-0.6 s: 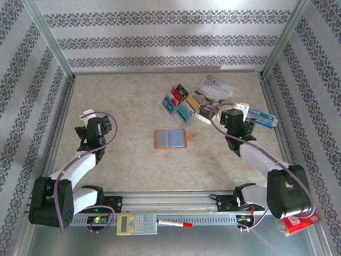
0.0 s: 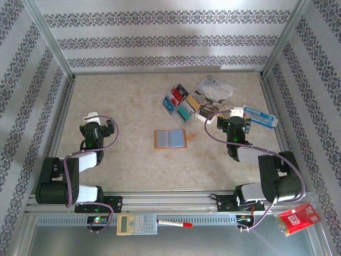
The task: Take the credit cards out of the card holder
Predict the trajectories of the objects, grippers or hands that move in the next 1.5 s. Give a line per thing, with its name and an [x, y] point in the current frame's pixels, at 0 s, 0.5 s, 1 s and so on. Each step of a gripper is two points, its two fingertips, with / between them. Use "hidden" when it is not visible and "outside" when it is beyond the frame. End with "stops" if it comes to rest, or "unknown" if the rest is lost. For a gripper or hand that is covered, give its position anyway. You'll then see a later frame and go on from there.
robot's left gripper: [88, 123]/[107, 118] [97, 122]/[115, 120] [97, 119]/[115, 117] [99, 118]/[117, 116]

